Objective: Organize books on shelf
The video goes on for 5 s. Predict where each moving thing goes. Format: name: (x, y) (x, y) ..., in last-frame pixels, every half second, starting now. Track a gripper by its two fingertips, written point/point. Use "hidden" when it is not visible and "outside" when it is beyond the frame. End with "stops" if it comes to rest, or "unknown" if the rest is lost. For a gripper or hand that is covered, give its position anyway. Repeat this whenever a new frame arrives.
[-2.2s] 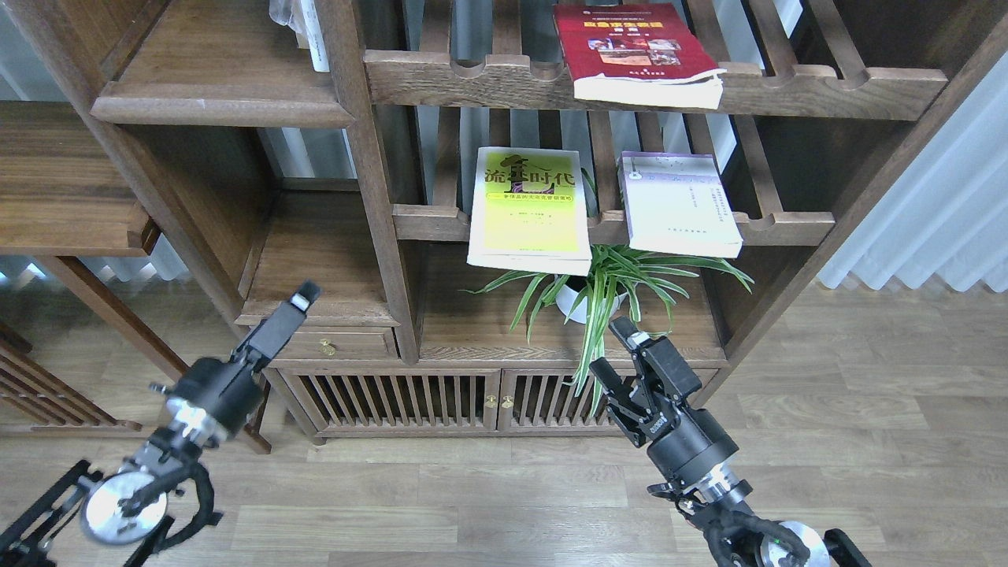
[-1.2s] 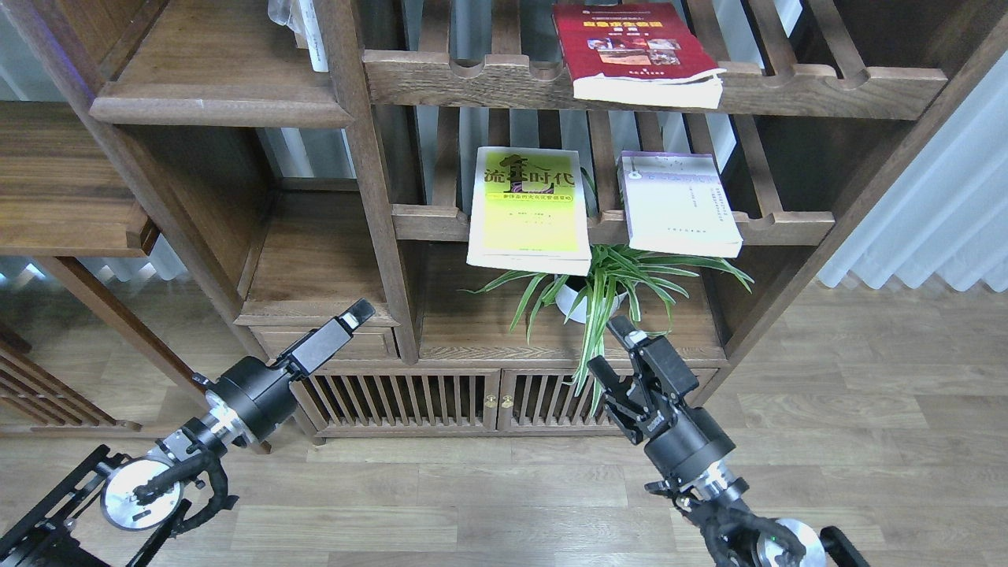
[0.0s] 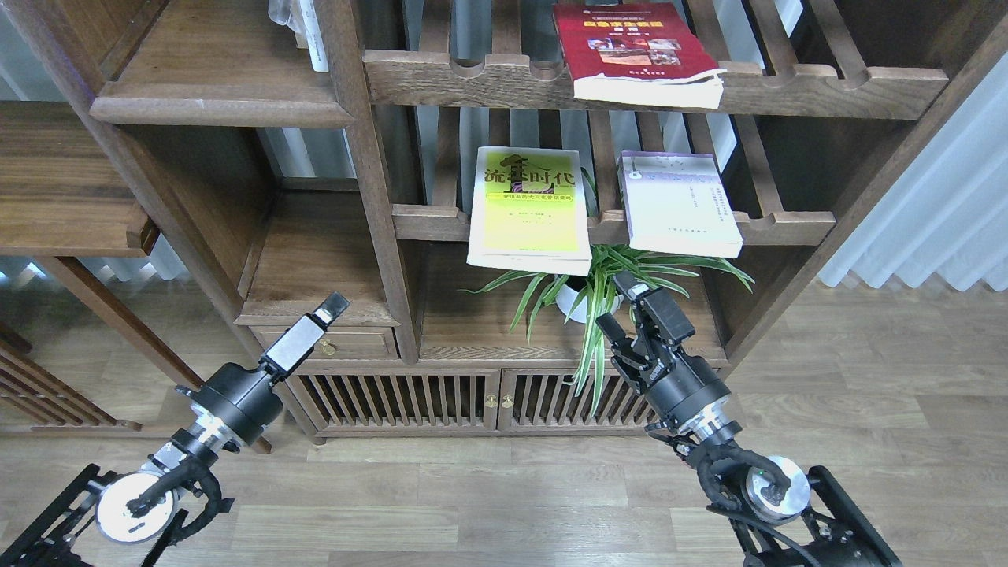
pale lavender book: (679, 203) (679, 203) (679, 203) (679, 203) (679, 203) (679, 203) (679, 203) (679, 197) (679, 191) (736, 229) (805, 281)
robot's left gripper: (319, 284)/(372, 336) (284, 276)/(343, 321) (287, 311)/(347, 351) (279, 302)/(343, 338) (280, 301)/(344, 336) (271, 297)/(336, 331) (269, 294)/(335, 328) (262, 293)/(328, 327) (244, 290)/(313, 322) (239, 287)/(308, 319) (249, 291)/(317, 323)
robot's right gripper: (636, 282)/(579, 308) (642, 276)/(583, 302) (648, 273)/(589, 296) (720, 284)/(657, 286) (686, 269)/(624, 278) (694, 245)/(634, 254) (692, 239)/(634, 248) (702, 231)/(670, 231) (690, 210)/(688, 210) (722, 216)/(720, 216) (814, 327)/(812, 326)

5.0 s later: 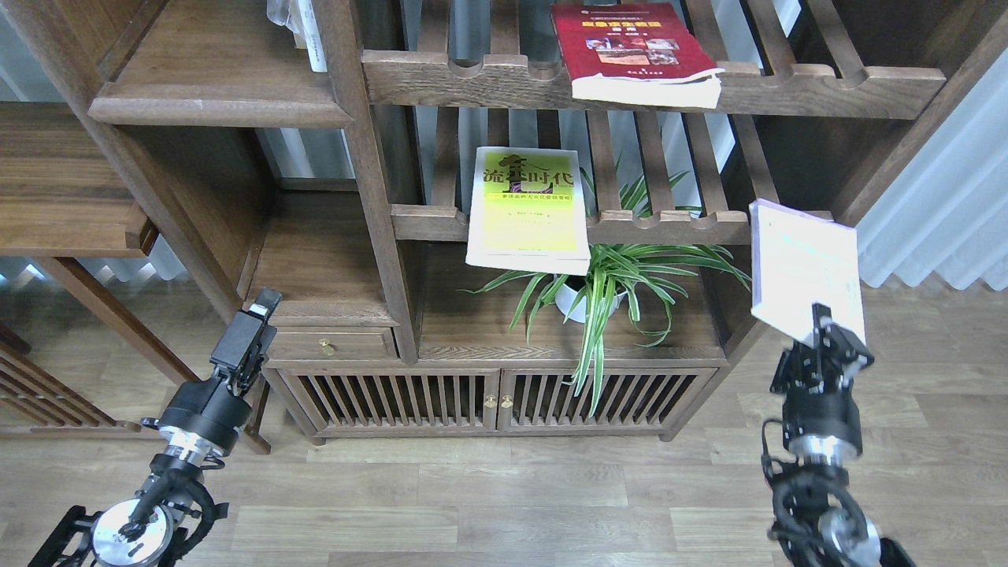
pale lavender book: (806, 277) (724, 361) (587, 364) (483, 372) (437, 406) (404, 433) (395, 447) (391, 453) (394, 455) (389, 456) (331, 452)
robot's left gripper: (249, 291)/(317, 323) (260, 307)/(325, 340) (258, 378)/(310, 421) (236, 366)/(290, 407) (262, 383)/(314, 423) (302, 404)/(350, 445) (331, 420)/(374, 463) (372, 427)/(394, 451) (390, 438)/(390, 438) (388, 439)/(388, 439) (323, 449)/(323, 450)
robot's right gripper: (814, 322)/(812, 321) (735, 390)/(733, 389) (592, 380)/(590, 381) (511, 388)/(509, 390) (458, 420)/(456, 422) (437, 451)/(435, 453) (434, 455)/(432, 457) (429, 463)/(427, 465) (432, 465)/(428, 470) (481, 434)/(434, 484) (548, 425)/(501, 464)

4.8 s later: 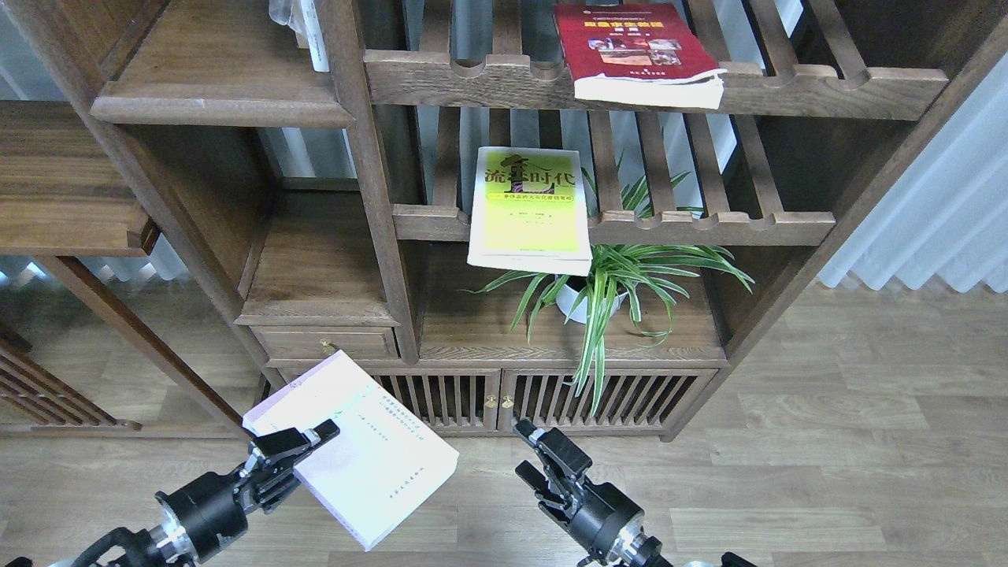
pale lavender book: (351, 447) (299, 460) (201, 358) (103, 205) (45, 80) (34, 9) (64, 4) (137, 4) (194, 5) (194, 3) (207, 5)
robot's left gripper: (357, 433)/(358, 433) (299, 466)/(299, 467) (158, 364)/(158, 365) (85, 195)/(85, 195) outside outside outside outside outside outside outside
robot's right gripper: (533, 425)/(485, 464) (551, 419)/(504, 457) (552, 418)/(505, 456) (551, 426)/(503, 464) (554, 440)/(507, 478) (556, 439)/(509, 478) (560, 439)/(514, 477) stops

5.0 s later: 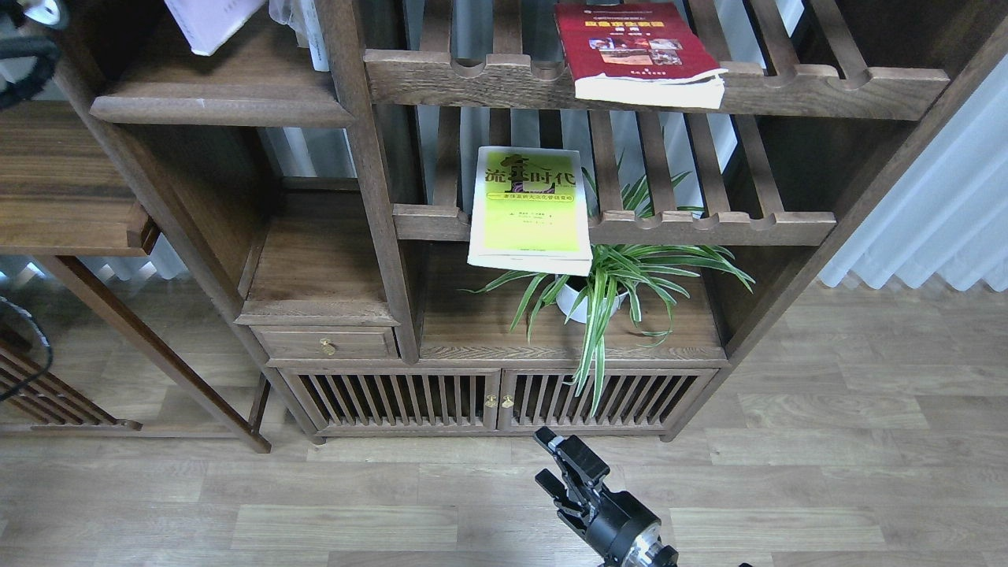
pale lavender book: (208, 5) (221, 10) (228, 11) (245, 12) (249, 13) (232, 14) (207, 36) stops
robot's left gripper: outside outside outside outside outside outside outside outside/(142, 82) (96, 276)/(152, 332) (68, 293)/(126, 348) (62, 294)/(121, 348)
robot's right gripper: (561, 435)/(514, 471) (561, 436)/(514, 471) (563, 441)/(515, 477) (563, 445)/(516, 481) (563, 449)/(516, 485) (564, 451)/(516, 486) (570, 423)/(521, 456) (578, 375)/(527, 406) (551, 337)/(499, 371) (554, 280)/(502, 314) (564, 243)/(513, 273)

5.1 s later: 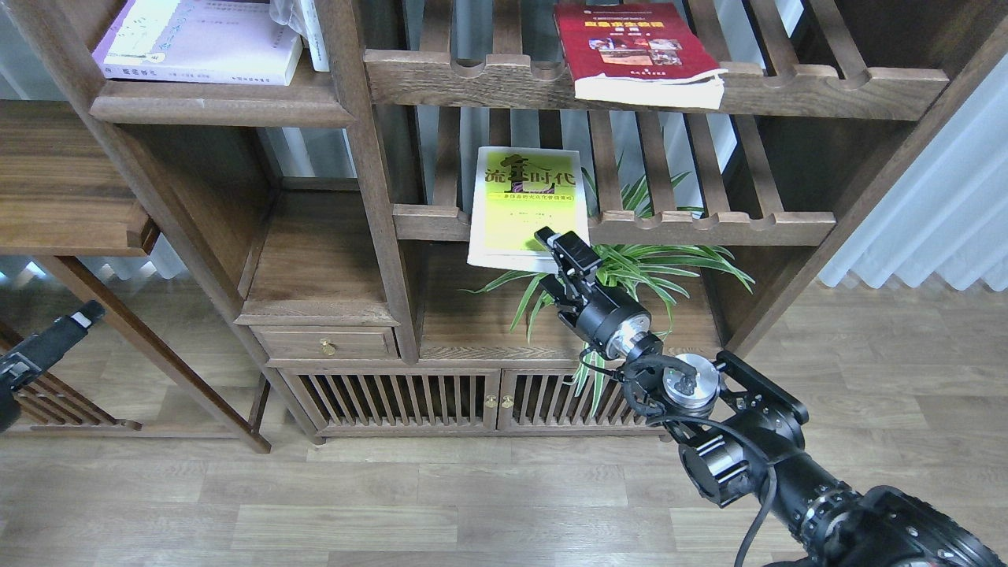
yellow-green book: (529, 208) (529, 208) (529, 207) (527, 208) (512, 233) (459, 344) (418, 407) (408, 449) (408, 450) (408, 453) (409, 466)
robot's left gripper: (60, 293)/(120, 347) (52, 286)/(114, 340) (36, 276)/(100, 331) (22, 274)/(90, 328) (20, 284)/(89, 337) (116, 338)/(177, 382) (169, 392)/(218, 441) (241, 413)/(285, 464) (306, 432)/(348, 481) (340, 421)/(379, 463) (380, 435)/(385, 440)
robot's right gripper: (565, 242)/(514, 272) (565, 231)/(525, 253) (540, 251)/(509, 273) (531, 238)/(529, 240) (511, 272)/(508, 273) (474, 373)/(471, 375) (429, 438)/(426, 442) (425, 468)/(423, 473) (426, 468)/(423, 473) (425, 470)/(423, 475) (424, 483)/(422, 488)

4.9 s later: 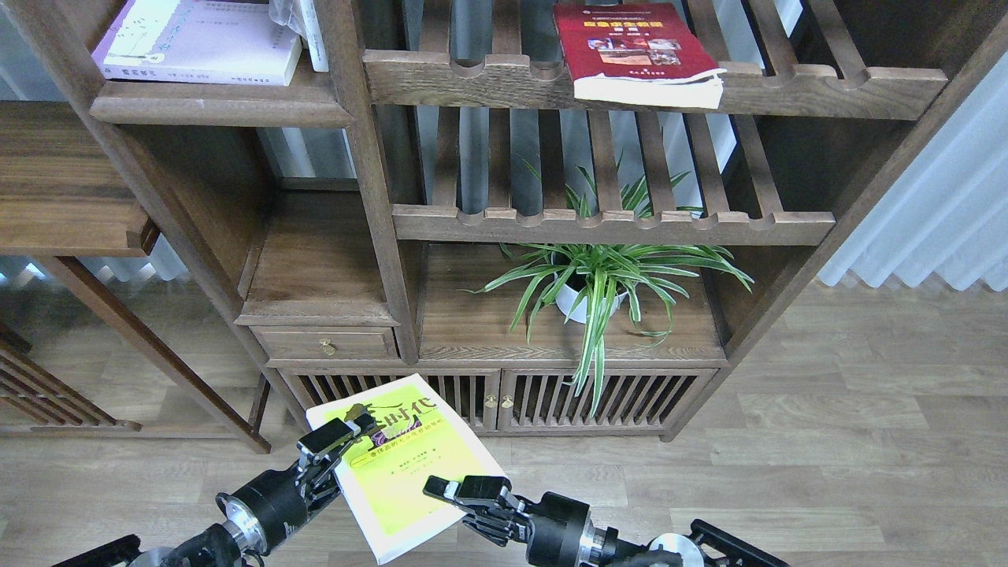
yellow-green book: (408, 465) (411, 474) (369, 480) (177, 363) (27, 182) (24, 23) (46, 3) (40, 0) hidden hidden hidden
robot's left gripper: (373, 428)/(389, 444) (384, 444)/(385, 445) (356, 448)/(357, 449) (117, 368)/(119, 370) outside outside outside outside outside outside outside
robot's right gripper: (424, 480)/(422, 486) (427, 479)/(420, 494) (461, 446)/(431, 512) (484, 412)/(450, 471) stops

